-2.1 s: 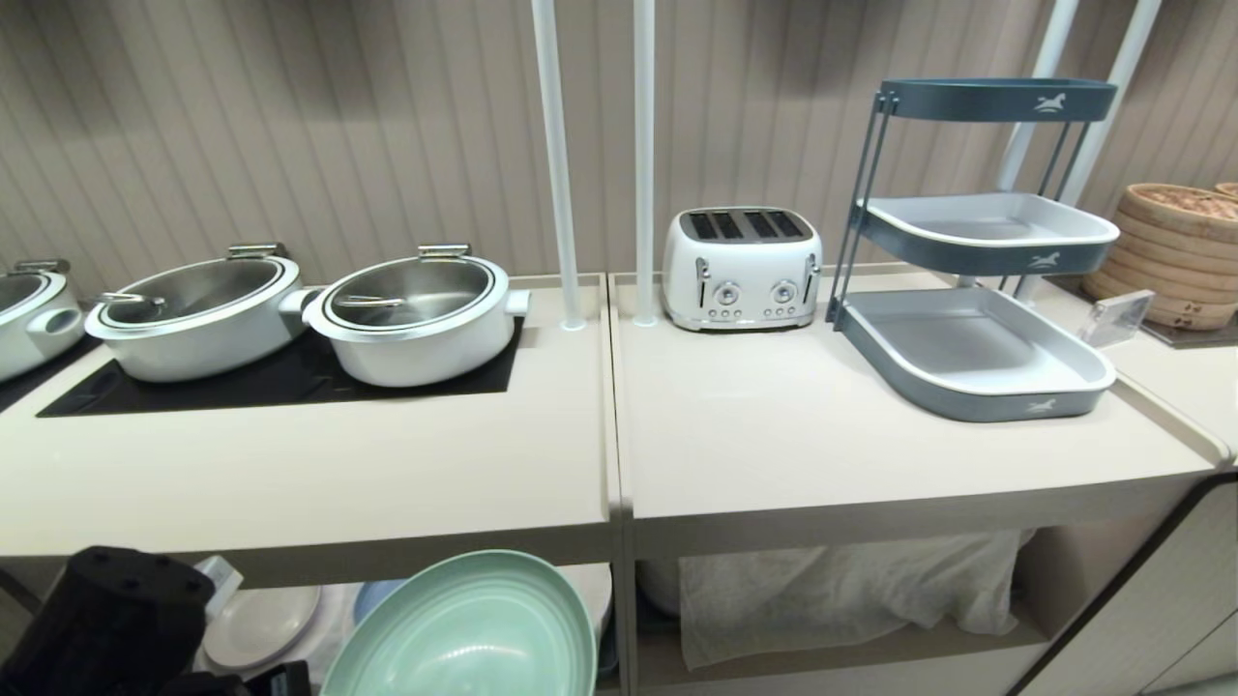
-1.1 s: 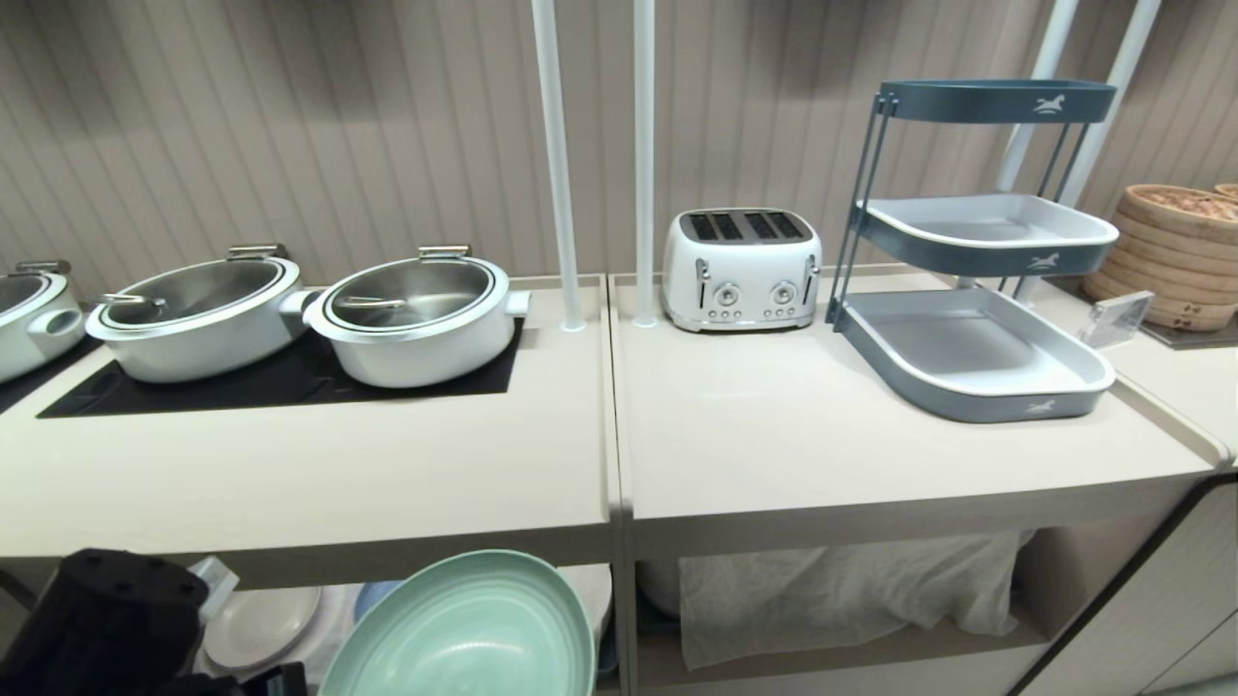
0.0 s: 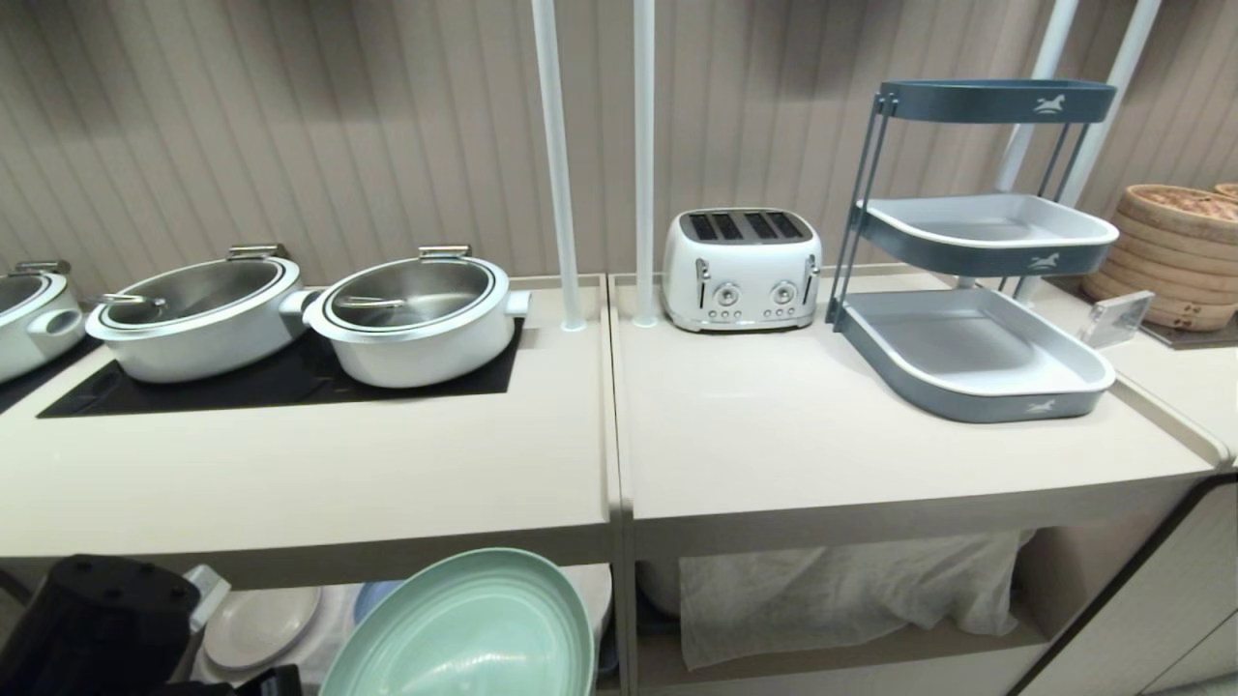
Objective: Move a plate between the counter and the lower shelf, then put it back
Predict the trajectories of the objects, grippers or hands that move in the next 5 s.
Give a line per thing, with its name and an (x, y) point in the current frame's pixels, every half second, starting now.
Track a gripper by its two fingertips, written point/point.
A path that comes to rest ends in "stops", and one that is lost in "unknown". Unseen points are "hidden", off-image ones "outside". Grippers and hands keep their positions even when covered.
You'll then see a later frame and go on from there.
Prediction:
mint green plate: (455, 665) (451, 662) (448, 659) (444, 656) (441, 653) (438, 650) (437, 648) (438, 648) (441, 642) (447, 621) (453, 599)
robot's left gripper: outside outside outside outside outside outside outside outside outside (326, 688)/(330, 685) (333, 668)/(338, 664)

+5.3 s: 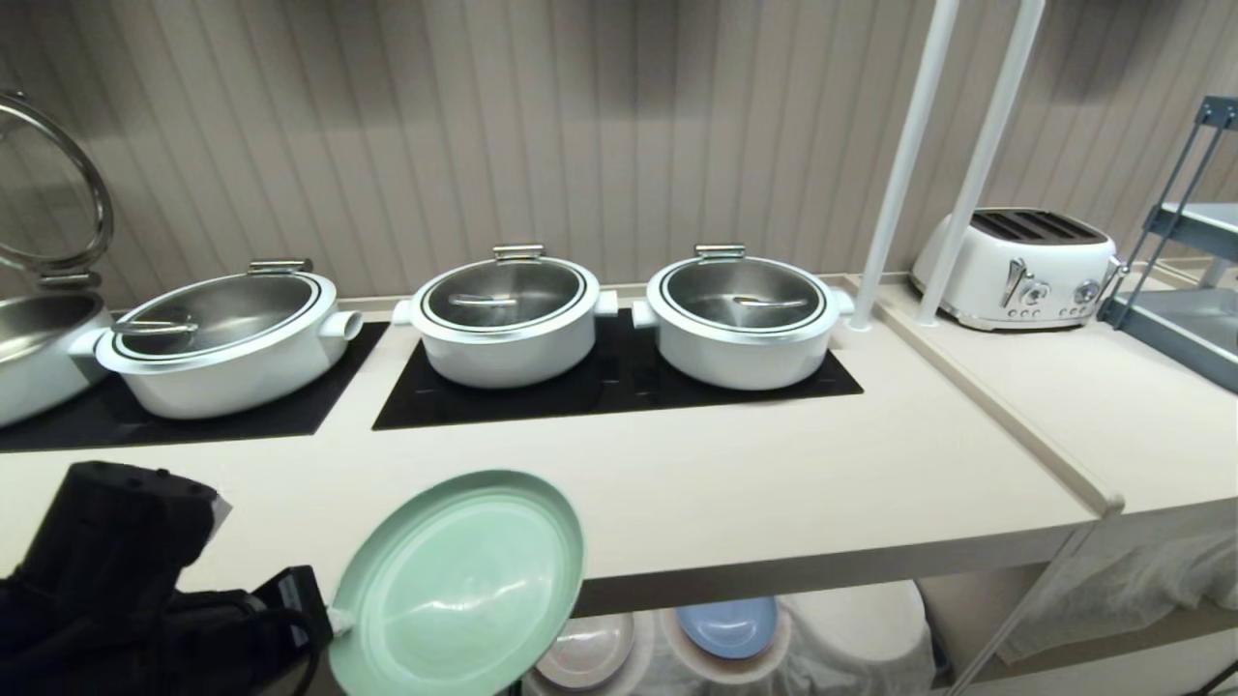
mint green plate: (457, 588) (451, 528) (463, 479) (499, 476) (530, 485) stops
robot's left gripper: (342, 628)/(347, 625) (342, 561)/(347, 558) (371, 516)/(374, 513) (421, 509)/(424, 507) (453, 515)/(456, 513) (453, 518)/(457, 516) (459, 516)/(462, 514) (453, 515)/(471, 502) (434, 522)/(485, 483) (403, 514)/(471, 462) (305, 570)/(404, 506)

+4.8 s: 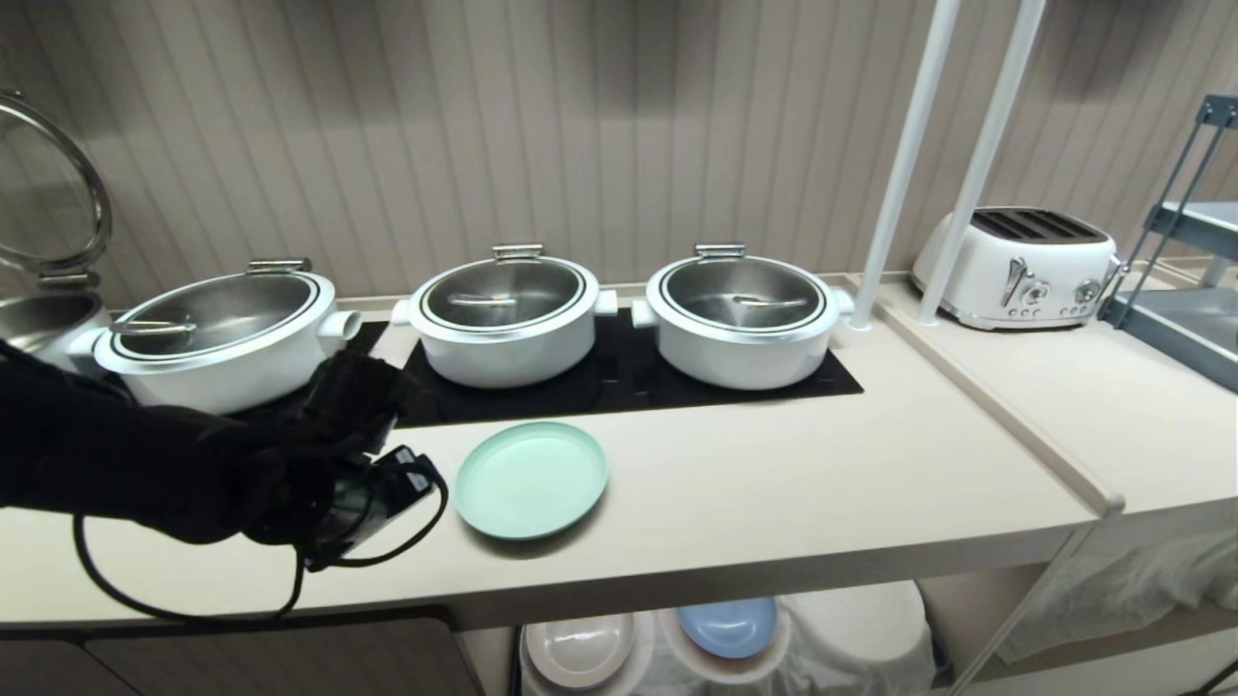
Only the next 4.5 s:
robot's left gripper: (350, 542)/(435, 483) (260, 601)/(337, 555) (213, 560)/(216, 558) (184, 518)/(188, 516) (170, 601)/(174, 601) outside outside stops

